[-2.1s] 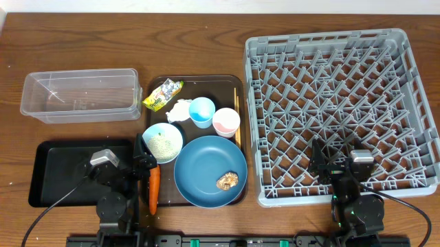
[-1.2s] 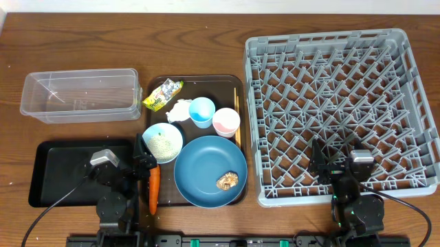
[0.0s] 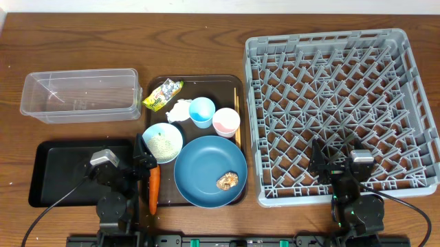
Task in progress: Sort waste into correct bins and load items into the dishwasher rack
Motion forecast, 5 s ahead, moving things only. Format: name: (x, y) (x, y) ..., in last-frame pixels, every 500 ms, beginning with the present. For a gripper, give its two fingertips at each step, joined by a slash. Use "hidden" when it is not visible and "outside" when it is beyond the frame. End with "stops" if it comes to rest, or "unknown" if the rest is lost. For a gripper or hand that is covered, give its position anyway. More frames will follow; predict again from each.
robot's left gripper: (109, 146)/(140, 135) (109, 146)/(140, 135) (109, 146)/(140, 135) (109, 146)/(140, 135) (109, 146)/(140, 135) (109, 146)/(140, 135) (115, 142)/(146, 135) (117, 133)/(150, 128) (111, 105)/(148, 94) (152, 93)/(182, 86) (185, 116)/(195, 115)
robot's right gripper: (316, 140)/(353, 140) (316, 140)/(353, 140) (316, 140)/(353, 140) (316, 140)/(353, 140) (316, 140)/(353, 140) (316, 140)/(353, 140) (319, 136)/(357, 134) (316, 102)/(357, 99) (291, 69)/(327, 65) (297, 83)/(333, 85) (297, 83)/(334, 86)

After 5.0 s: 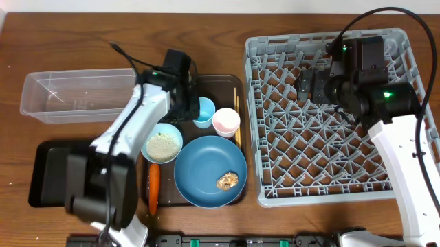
light blue cup: (201, 112) (199, 113) (217, 89) (237, 81) (237, 84) (270, 83) (344, 89) (377, 130) (379, 132) (369, 139) (369, 139)
robot's left gripper: (185, 116)/(195, 115) (189, 114)/(190, 114) (208, 90)/(208, 90) (233, 77)/(233, 78) (236, 79)/(236, 79) (225, 67)/(234, 76) (197, 56)/(209, 59) (197, 61)/(209, 62) (193, 65)/(208, 63) (190, 87)/(219, 87) (191, 112)/(213, 114)
robot's right gripper: (297, 83)/(334, 86) (297, 83)/(334, 86) (285, 74)/(316, 72) (255, 91)/(263, 71) (241, 98)/(243, 76) (253, 90)/(258, 76) (353, 102)/(370, 110) (374, 128)/(392, 139) (374, 127)/(392, 140) (362, 110)/(385, 126) (327, 80)/(355, 88)

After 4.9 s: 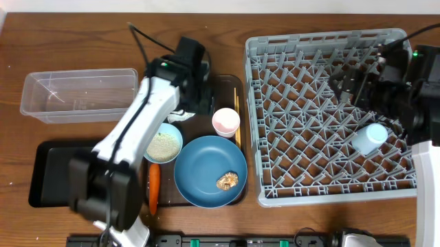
pink cup: (225, 122) (225, 121) (223, 119) (226, 110) (245, 82) (249, 82) (247, 82) (290, 82) (371, 109) (413, 125) (416, 131)
robot's left gripper: (189, 106)/(212, 108) (199, 117)/(216, 118) (211, 125)/(218, 126) (214, 105)/(214, 105) (241, 81)/(241, 81) (243, 83)/(243, 83) (243, 82)/(243, 83) (232, 71)/(233, 73) (226, 68)/(229, 70) stops
robot's right gripper: (331, 80)/(360, 88) (325, 81)/(353, 89) (325, 81)/(353, 89) (322, 82)/(350, 89) (281, 90)/(292, 72) (252, 100)/(258, 72) (250, 95)/(253, 77) (295, 95)/(310, 83) (384, 114)/(403, 122) (417, 126)/(433, 140) (406, 119)/(426, 140)

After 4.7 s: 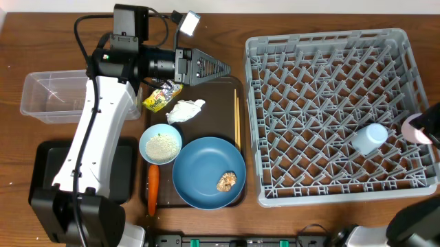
pink cup: (419, 128) (414, 132) (409, 136) stops
yellow snack wrapper: (162, 96) (162, 96) (162, 96) (162, 96) (162, 97) (158, 102) (131, 99) hidden hidden (115, 98) (115, 98)
robot's left gripper: (226, 68)/(229, 69) (222, 70)/(230, 69) (177, 100)/(202, 94) (155, 96)/(183, 93) (169, 94)/(188, 93) (175, 97)/(176, 97) (125, 72)/(127, 71) (148, 83)/(169, 80) (174, 108)/(197, 112) (186, 111)/(187, 111) (165, 78)/(166, 78)
robot's right gripper: (417, 124)/(431, 139) (404, 112)/(425, 136) (373, 77)/(404, 91) (316, 79)/(344, 83) (308, 81)/(336, 84) stops

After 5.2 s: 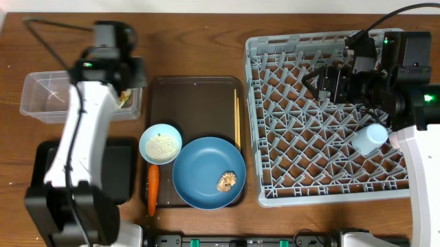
orange carrot: (153, 189) (153, 189) (153, 189) (153, 189) (153, 189) (153, 189) (155, 188) (158, 186) (148, 180) (130, 172) (111, 167)
robot's left gripper: (128, 75)/(129, 75) (104, 96)/(122, 88) (129, 140)/(145, 135) (137, 165)/(151, 161) (143, 188)/(158, 183) (145, 185)/(161, 179) (149, 185)/(160, 181) (154, 183)/(162, 179) (157, 183)/(162, 180) (151, 177)/(155, 174) (97, 164)/(101, 159)

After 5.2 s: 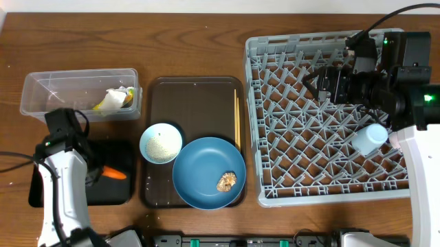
orange carrot: (101, 169) (106, 158) (107, 152) stops
light blue rice bowl: (161, 143) (161, 143) (161, 143) (161, 143) (162, 143) (159, 141) (157, 140) (149, 136) (126, 137) (91, 152) (79, 168)
robot's left gripper: (97, 168)/(99, 164) (97, 164)/(100, 147) (109, 133)/(122, 117) (169, 123)/(186, 123) (178, 134)/(188, 133) (174, 136)/(183, 136) (173, 137)/(179, 137) (173, 135)/(174, 135) (142, 122)/(142, 122) (95, 134)/(95, 134) (75, 158)/(75, 158)

